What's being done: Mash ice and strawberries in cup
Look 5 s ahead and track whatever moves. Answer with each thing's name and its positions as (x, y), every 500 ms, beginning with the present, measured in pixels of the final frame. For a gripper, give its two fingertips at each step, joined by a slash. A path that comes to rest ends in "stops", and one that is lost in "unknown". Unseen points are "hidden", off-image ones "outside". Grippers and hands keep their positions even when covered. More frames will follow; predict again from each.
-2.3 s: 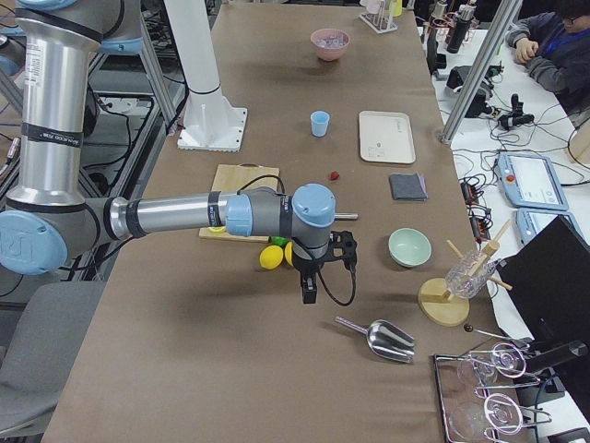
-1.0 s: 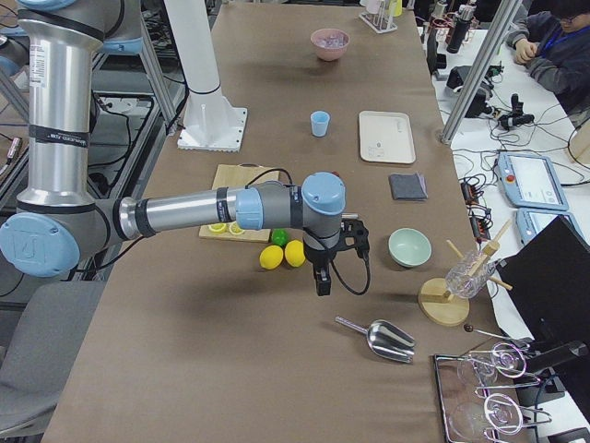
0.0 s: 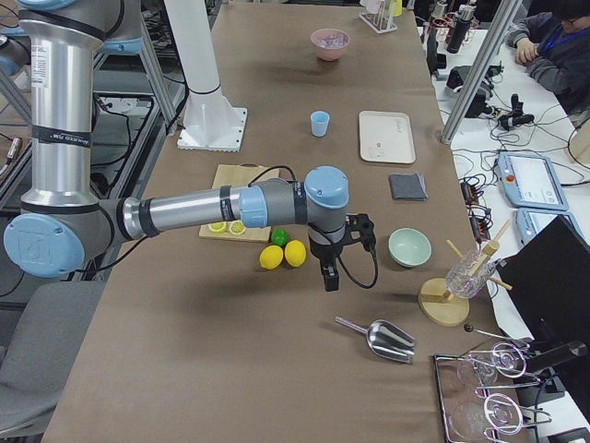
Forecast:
robot's left gripper: outside/(328, 4) outside/(341, 0) (353, 3)/(346, 10) (348, 19)/(344, 27) (332, 31)/(329, 38) (329, 36)/(326, 43) (328, 41)/(325, 47) (327, 43)/(324, 48) stops
robot's right gripper: (323, 258)/(330, 288) (328, 255)/(337, 284) (333, 248)/(342, 277) (337, 231)/(343, 259) stops

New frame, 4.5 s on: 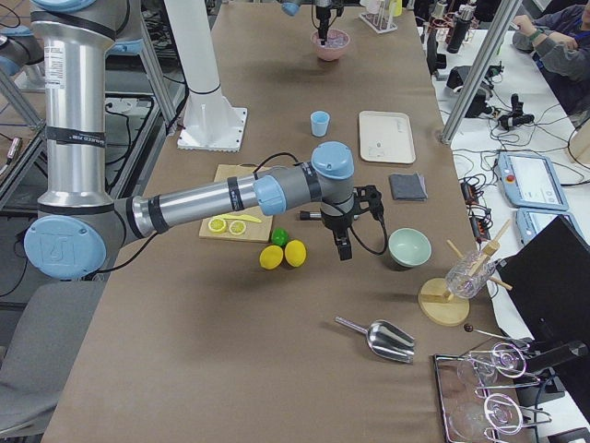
clear ice cube: (324, 44) (324, 44) (332, 40) (341, 36) (341, 60) (339, 84) (329, 104) hidden hidden hidden hidden
robot's left gripper: (325, 45)/(323, 49) (325, 46)/(324, 49) (327, 43)/(326, 45) (342, 38)/(341, 39) (349, 52)/(349, 53) (341, 85)/(341, 86) (330, 104)/(331, 105) (321, 113)/(322, 113) (320, 109)/(322, 111) (320, 97)/(321, 101) (328, 63)/(325, 72)

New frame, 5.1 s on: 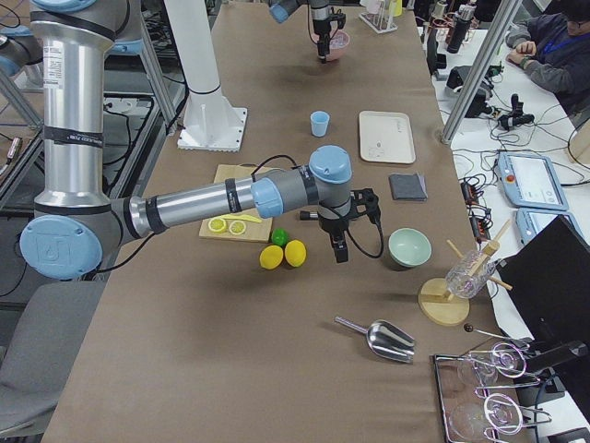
robot's left gripper: (328, 59)/(325, 67) (334, 32)/(327, 42) (341, 32)/(335, 41) (342, 37)/(336, 46) (341, 39)/(336, 47) (339, 40)/(336, 48) (337, 40)/(334, 48) (337, 41)/(334, 48) stops

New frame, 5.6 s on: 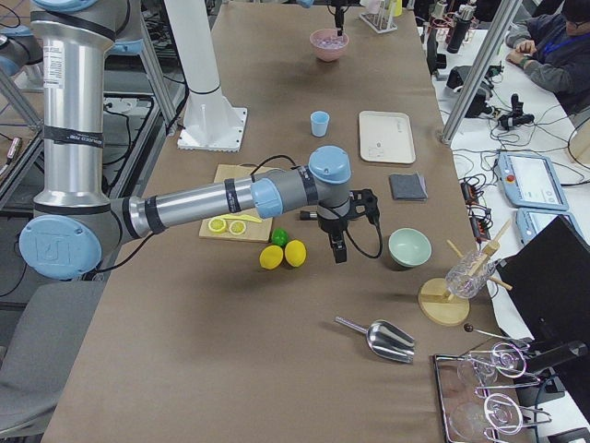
robot's left gripper: (341, 38)/(340, 40) (347, 53)/(347, 54) (339, 84)/(340, 86) (327, 105)/(329, 107) (319, 113)/(321, 115) (317, 110)/(321, 115) (316, 94)/(317, 103) (325, 65)/(321, 76) (332, 39)/(327, 50) (335, 31)/(328, 40) (331, 32)/(326, 41)

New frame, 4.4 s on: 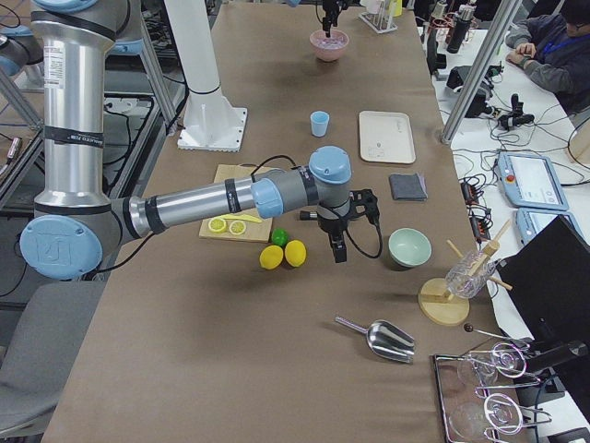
robot's left gripper: (335, 31)/(329, 41) (333, 32)/(326, 41) (328, 33)/(326, 41) (324, 37)/(325, 44) (321, 45)/(322, 50) (319, 46)/(321, 51) (318, 47)/(319, 52) stops

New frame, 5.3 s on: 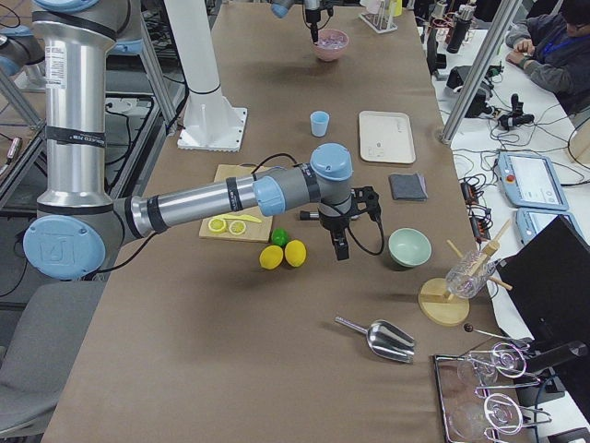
clear ice cube: (316, 43) (320, 40) (324, 38) (337, 46) (336, 66) (331, 91) (327, 110) hidden hidden hidden hidden
robot's left gripper: (316, 51)/(316, 53) (316, 49)/(316, 50) (324, 39)/(324, 40) (338, 45)/(339, 45) (341, 71)/(342, 71) (333, 97)/(334, 98) (326, 111)/(328, 112) (323, 111)/(326, 113) (316, 98)/(320, 105) (325, 63)/(325, 75) (334, 33)/(333, 44)
robot's right gripper: (334, 231)/(341, 258) (334, 231)/(341, 258) (333, 230)/(341, 257) (333, 231)/(341, 258) (333, 231)/(341, 258) (332, 231)/(340, 259) (332, 231)/(339, 259) (332, 232)/(339, 259) (332, 232)/(339, 259) (324, 241)/(330, 268) (311, 253)/(315, 282)

